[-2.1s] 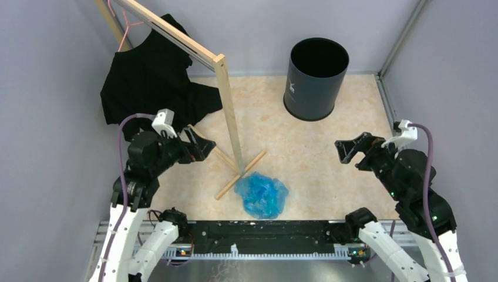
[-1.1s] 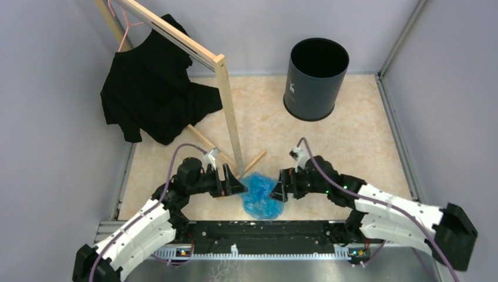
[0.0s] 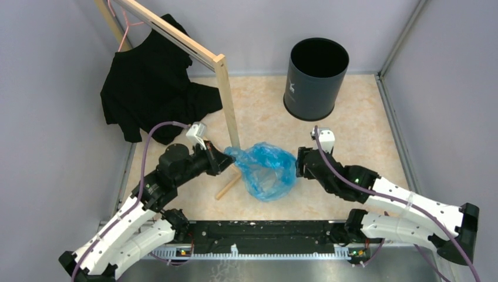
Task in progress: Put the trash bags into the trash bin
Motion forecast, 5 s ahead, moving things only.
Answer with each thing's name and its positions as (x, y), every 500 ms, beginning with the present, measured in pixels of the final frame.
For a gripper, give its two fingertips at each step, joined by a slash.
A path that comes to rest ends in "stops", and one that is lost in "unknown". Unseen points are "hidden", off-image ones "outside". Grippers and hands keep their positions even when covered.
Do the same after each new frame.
blue plastic trash bag: (265, 170) (256, 184) (252, 184) (265, 171) (267, 170) (280, 158) (276, 158) (271, 163) (268, 178) (276, 182) (291, 183)
robot's left gripper: (235, 158)/(235, 158) (241, 163)/(241, 163) (240, 165)/(240, 165) (225, 185)/(241, 184) (236, 192)/(249, 190) (219, 171)/(235, 169) (222, 168)/(239, 170) (240, 161)/(251, 170) (242, 161)/(250, 175) (250, 164)/(250, 164) (290, 165)/(290, 165)
robot's right gripper: (296, 162)/(311, 161) (276, 176)/(294, 168) (269, 174)/(270, 173) (286, 168)/(286, 168) (286, 166)/(286, 166) (300, 140)/(300, 140) (290, 136)/(290, 136) (287, 154)/(287, 154) (286, 160)/(286, 160) (293, 160)/(293, 160) (311, 157)/(311, 157)

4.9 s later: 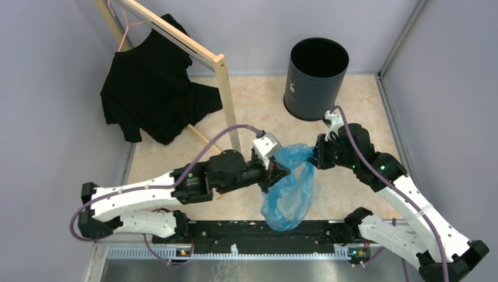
blue plastic trash bag: (289, 186) (298, 170) (291, 172) (294, 166) (294, 156) (284, 162) (282, 163) (293, 163) (283, 167) (273, 172) (270, 172)
wooden clothes rack: (187, 90) (187, 90) (189, 87) (196, 80) (196, 71) (184, 73) (189, 69) (197, 67) stops
black t-shirt: (156, 86) (156, 86) (157, 85) (159, 82) (159, 78) (154, 80) (155, 80) (163, 77) stops
pink clothes hanger: (134, 28) (134, 28) (134, 27) (136, 24) (133, 20) (122, 24) (123, 23) (132, 18) stops
robot's left gripper: (290, 170)/(290, 170) (283, 151)/(283, 151) (281, 154)/(281, 154) (289, 142)/(289, 142) (294, 128)/(294, 128) (265, 144)/(265, 144) (283, 135)/(283, 135) (307, 137)/(307, 137) (279, 155)/(279, 155) (238, 143)/(238, 143) (251, 142)/(251, 142)
robot's right gripper: (307, 157)/(307, 157) (316, 156)/(316, 156) (311, 156)/(311, 156) (311, 153)/(311, 153) (315, 149)/(316, 149) (301, 153)/(301, 153) (302, 153)/(302, 153) (306, 151)/(306, 151) (302, 158)/(302, 158) (295, 160)/(298, 159) (283, 145)/(300, 137)

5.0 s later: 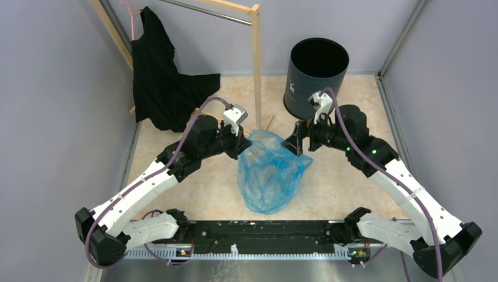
blue plastic trash bag: (270, 172) (273, 178) (271, 182) (270, 183) (272, 181) (280, 173) (281, 175) (281, 165) (275, 118) (274, 154) (277, 128)
robot's left gripper: (252, 143)/(252, 143) (261, 150)/(261, 150) (262, 149)/(262, 149) (264, 151)/(264, 151) (263, 143)/(267, 156) (231, 149)/(249, 157) (235, 168)/(245, 164) (246, 173)/(247, 173) (235, 95)/(235, 95) (236, 171)/(236, 171) (228, 137)/(228, 137)
robot's right gripper: (282, 142)/(299, 133) (265, 152)/(269, 140) (273, 163)/(274, 157) (275, 167)/(276, 165) (281, 154)/(281, 154) (302, 149)/(302, 149) (302, 153)/(302, 153) (301, 154)/(301, 154) (322, 94)/(322, 94) (306, 177)/(306, 177) (320, 141)/(320, 141)

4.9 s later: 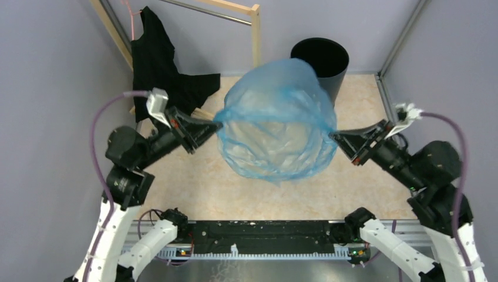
blue plastic trash bag: (277, 122) (274, 157) (266, 148) (266, 168) (265, 171) (261, 172) (248, 168) (251, 168) (252, 168) (252, 168) (248, 174)
dark round trash bin: (316, 79) (316, 79) (316, 79) (316, 79) (316, 79) (316, 79) (316, 79) (316, 79) (316, 79) (312, 90) (301, 140)
robot's left gripper: (224, 122)/(224, 122) (228, 140)/(228, 140) (221, 142)/(221, 142) (227, 147)/(227, 147) (232, 141)/(232, 141) (212, 131)/(212, 131) (213, 138)/(213, 138) (222, 136)/(222, 136) (225, 137)/(225, 137) (224, 137)/(224, 137) (217, 134)/(217, 134)
robot's right gripper: (328, 131)/(328, 131) (314, 148)/(314, 148) (310, 152)/(310, 152) (303, 158)/(303, 158) (313, 152)/(313, 152) (310, 150)/(318, 151) (323, 92)/(350, 98) (333, 71)/(355, 83) (333, 74)/(343, 80) (345, 87)/(345, 87) (336, 125)/(336, 125)

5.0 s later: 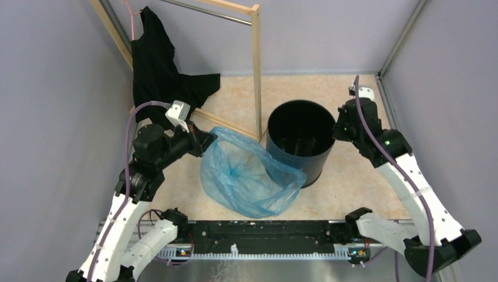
blue plastic trash bag: (248, 175) (238, 178) (237, 177) (234, 176) (230, 174) (224, 172) (216, 170) (236, 130) (307, 123) (323, 135) (338, 137)
dark round trash bin: (300, 143) (300, 152) (300, 152) (300, 152) (300, 152) (300, 152) (300, 152) (300, 152) (298, 152) stops
robot's left gripper: (217, 134)/(217, 134) (214, 133)/(214, 133) (213, 131)/(213, 131) (213, 125)/(213, 125) (214, 120)/(214, 120) (215, 121)/(215, 121) (179, 117)/(201, 119) (152, 120)/(178, 128) (194, 113)/(212, 121) (279, 133)/(292, 145) (298, 137)/(312, 147)
robot's right gripper: (335, 127)/(335, 127) (321, 108)/(345, 108) (221, 141)/(240, 125) (206, 170)/(224, 152) (203, 169)/(227, 157) (196, 169)/(214, 159) (209, 156)/(209, 156) (261, 106)/(261, 106) (335, 112)/(335, 112) (353, 124)/(353, 124) (339, 133)/(339, 133)

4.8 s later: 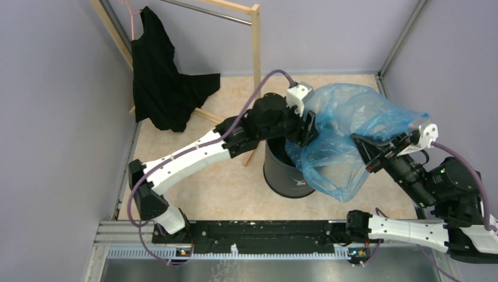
blue plastic trash bag: (345, 136) (324, 139) (318, 146) (318, 152) (310, 151) (303, 148) (293, 148) (284, 147) (281, 146) (282, 144) (281, 141)
dark round trash bin: (298, 152) (289, 155) (285, 156) (285, 156) (285, 156) (284, 156) (279, 156) stops
robot's left gripper: (306, 124)/(320, 135) (278, 142)/(297, 156) (267, 105)/(290, 120) (295, 97)/(314, 109) (300, 110)/(300, 110) (275, 129)/(275, 129) (267, 131)/(282, 138) (239, 122)/(260, 134) (259, 138)/(274, 152) (268, 142)/(268, 142) (249, 139)/(249, 139)
robot's right gripper: (351, 133)/(351, 133) (309, 128)/(309, 128) (322, 142)/(322, 142) (306, 153)/(306, 153) (306, 154)/(306, 154) (314, 144)/(314, 144) (300, 120)/(300, 120) (277, 128)/(277, 128) (268, 126)/(268, 126) (268, 128)/(277, 125) (286, 140)/(308, 130)

